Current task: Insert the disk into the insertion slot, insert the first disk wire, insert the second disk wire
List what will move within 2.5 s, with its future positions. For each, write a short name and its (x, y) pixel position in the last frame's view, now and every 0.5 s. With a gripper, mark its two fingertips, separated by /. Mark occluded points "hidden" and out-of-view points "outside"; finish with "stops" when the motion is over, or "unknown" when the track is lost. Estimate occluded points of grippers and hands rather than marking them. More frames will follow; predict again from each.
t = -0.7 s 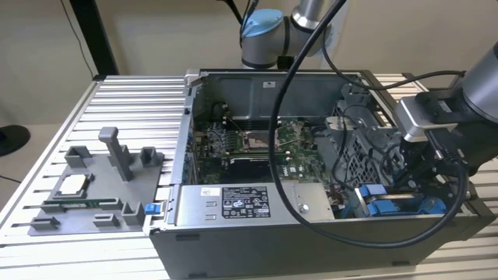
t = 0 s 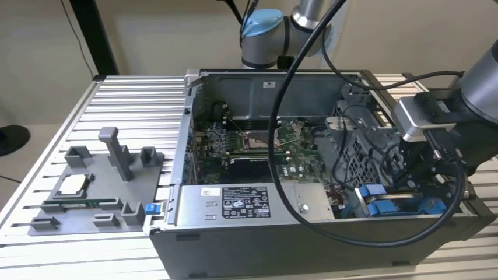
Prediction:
gripper: (401, 184)/(401, 184) (399, 175)/(407, 192) (400, 147)/(427, 199) (407, 136)/(436, 189) (414, 124)/(446, 178) (418, 118)/(451, 173)

